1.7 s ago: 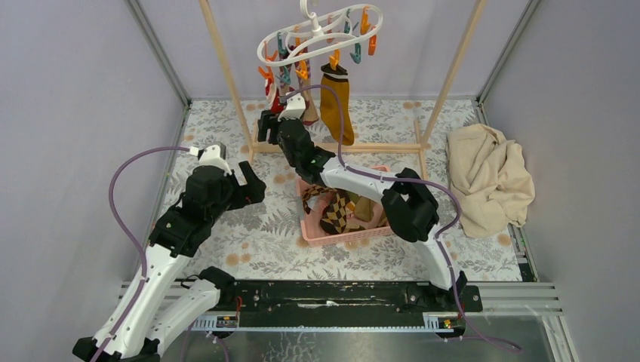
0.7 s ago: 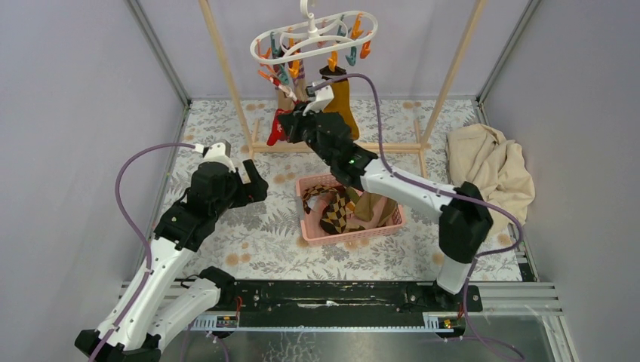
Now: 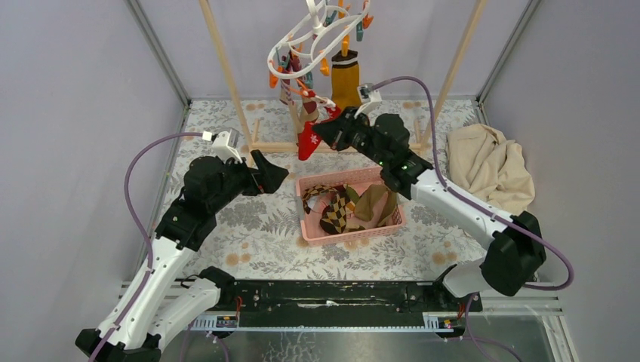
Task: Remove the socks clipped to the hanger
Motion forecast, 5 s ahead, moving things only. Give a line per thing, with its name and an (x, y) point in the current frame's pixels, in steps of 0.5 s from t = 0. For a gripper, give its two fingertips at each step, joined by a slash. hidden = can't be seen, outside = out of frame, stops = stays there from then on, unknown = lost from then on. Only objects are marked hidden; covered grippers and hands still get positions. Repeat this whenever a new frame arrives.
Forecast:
red Santa sock: (315, 125) (326, 121) (338, 117) (330, 130) (316, 140) (313, 141) (310, 142) (309, 139) (306, 135) (298, 132) (296, 133)
mustard yellow sock: (345, 87) (341, 83) (336, 78) (342, 78) (334, 78) (338, 82) stops
robot's left gripper: (264, 171)/(288, 171) (266, 172)/(288, 171) (270, 170)/(292, 169) (282, 169)/(301, 168) (291, 167)/(306, 167) (294, 165)/(306, 166) (300, 167)/(304, 168) (302, 164)/(303, 164) (297, 151)/(298, 151) (286, 145)/(287, 145) (285, 145)/(286, 145)
robot's right gripper: (314, 126)/(314, 126) (349, 103)/(349, 103) (339, 114)/(339, 114) (324, 136)/(324, 136) (308, 149)/(308, 149) (302, 154)/(302, 154) (300, 155)/(300, 155) (300, 156)/(301, 157) (301, 158)/(307, 161) (312, 146)/(325, 142) (316, 131)/(330, 126)

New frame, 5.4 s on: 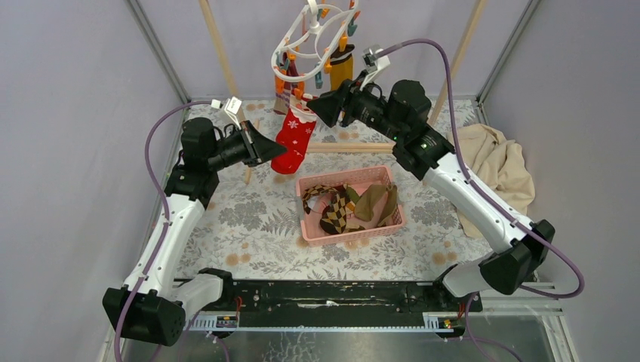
red Santa sock: (295, 135) (295, 137) (292, 134) (293, 134) (294, 135) (295, 135) (295, 134) (295, 136) (294, 137) (292, 142) (275, 175)
robot's right gripper: (308, 102)/(321, 95) (296, 99)/(312, 89) (298, 97)/(314, 87) (297, 96)/(314, 86) (296, 95)/(311, 86) (298, 89)/(308, 84) (300, 87)/(307, 83) (297, 90)/(311, 83) (299, 94)/(312, 87) (303, 88)/(311, 84) (306, 86)/(308, 85)

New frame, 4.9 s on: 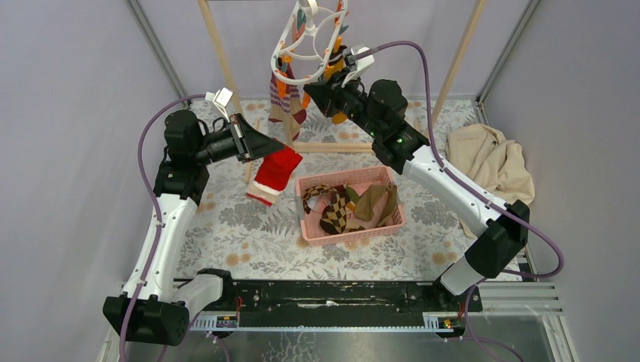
red Santa sock: (274, 175) (278, 174) (292, 176) (322, 185) (339, 203) (343, 209) stops
robot's left gripper: (284, 144)/(284, 144) (284, 145)/(284, 145) (292, 148)/(293, 148) (331, 167)/(331, 167) (357, 187)/(357, 187) (369, 195)/(371, 195) (368, 191)/(377, 190) (343, 166)/(356, 166) (318, 170)/(333, 170) (314, 176)/(330, 175) (314, 176)/(329, 175)
robot's right gripper: (307, 86)/(308, 85) (301, 95)/(316, 87) (315, 111)/(342, 102) (344, 132)/(373, 125) (355, 154)/(384, 148) (356, 162)/(385, 156) (358, 171)/(387, 166) (361, 173)/(390, 170) (356, 187)/(383, 185) (358, 205)/(384, 203) (354, 215)/(379, 210)

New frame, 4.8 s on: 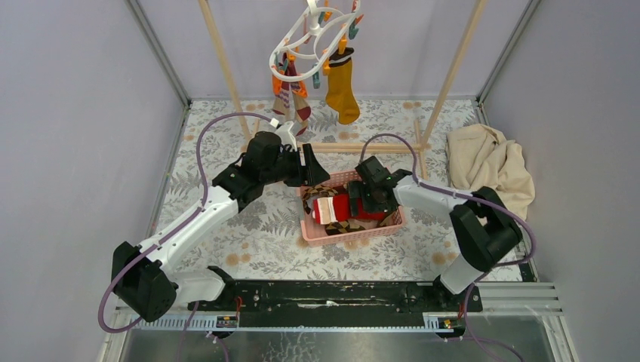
robot's left gripper: (314, 175)/(329, 175) (313, 175)/(328, 175) (313, 175)/(328, 175) (302, 173)/(324, 173) (289, 169)/(312, 166) (277, 161)/(301, 156) (271, 157)/(296, 151) (275, 146)/(300, 140) (270, 152)/(295, 145) (269, 165)/(294, 160) (270, 169)/(295, 164)
robot's right gripper: (355, 214)/(380, 211) (352, 188)/(379, 183) (351, 189)/(377, 182) (355, 216)/(379, 210) (352, 198)/(378, 192) (352, 184)/(378, 178) (354, 188)/(380, 182) (355, 185)/(381, 179) (355, 138)/(376, 138) (360, 111)/(376, 111) (351, 106)/(362, 102)

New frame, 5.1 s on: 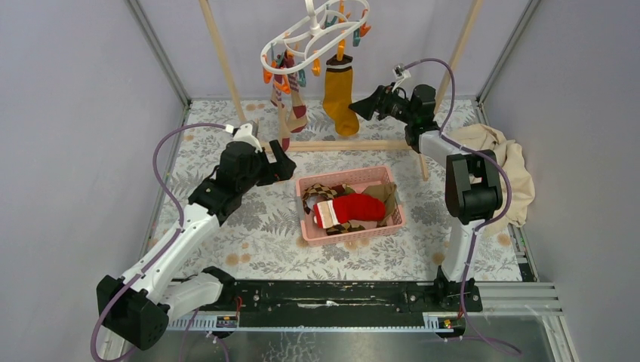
mustard yellow sock: (339, 96) (336, 96) (339, 102) (340, 111) (340, 117) (337, 118) (328, 120) (329, 115) (327, 113) stops
beige and maroon striped sock: (282, 100) (286, 98) (283, 99) (286, 94) (289, 85) (286, 89) (287, 86) (290, 89) stops
beige and maroon striped sock: (297, 92) (301, 88) (299, 89) (304, 85) stops
robot's left gripper: (270, 169)/(295, 164) (271, 168)/(296, 163) (269, 167)/(293, 163) (265, 170)/(290, 165) (265, 173)/(289, 169) (265, 175)/(289, 170) (267, 177)/(291, 173) (279, 174)/(301, 171) (297, 160)/(316, 160) (312, 148)/(327, 150) (311, 145)/(326, 147)
robot's right gripper: (350, 106)/(361, 102) (342, 117)/(348, 114) (344, 121)/(346, 120) (346, 131)/(347, 131) (348, 136)/(349, 135) (345, 138)/(345, 138) (333, 142)/(333, 142) (328, 130)/(328, 130) (323, 124)/(323, 124) (318, 126)/(318, 126) (316, 127)/(316, 127)

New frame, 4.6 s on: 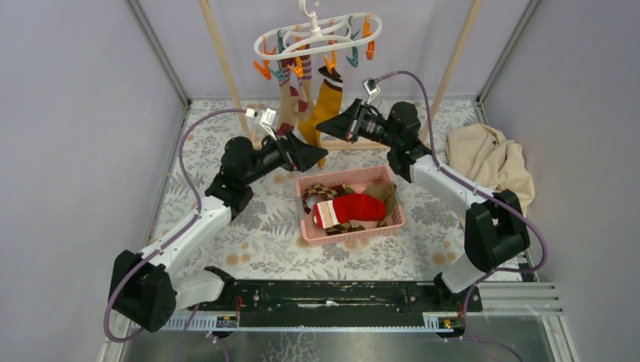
mustard yellow sock: (324, 111) (324, 111) (323, 111) (323, 112) (324, 114) (316, 112) (314, 107) (308, 108) (302, 109) stops
robot's left gripper: (313, 147)/(327, 149) (310, 144)/(326, 146) (311, 144)/(328, 146) (314, 138)/(328, 143) (322, 141)/(324, 142) (322, 138)/(322, 138) (312, 127)/(312, 127) (308, 123)/(308, 123) (300, 112)/(300, 112) stops
robot's right gripper: (317, 126)/(317, 126) (317, 126)/(317, 126) (318, 126)/(318, 126) (317, 127)/(317, 127) (317, 129)/(317, 129) (317, 129)/(319, 131) (322, 121)/(340, 117) (314, 85)/(333, 78) (317, 71)/(336, 66) (313, 67)/(330, 63) (315, 63)/(332, 59)

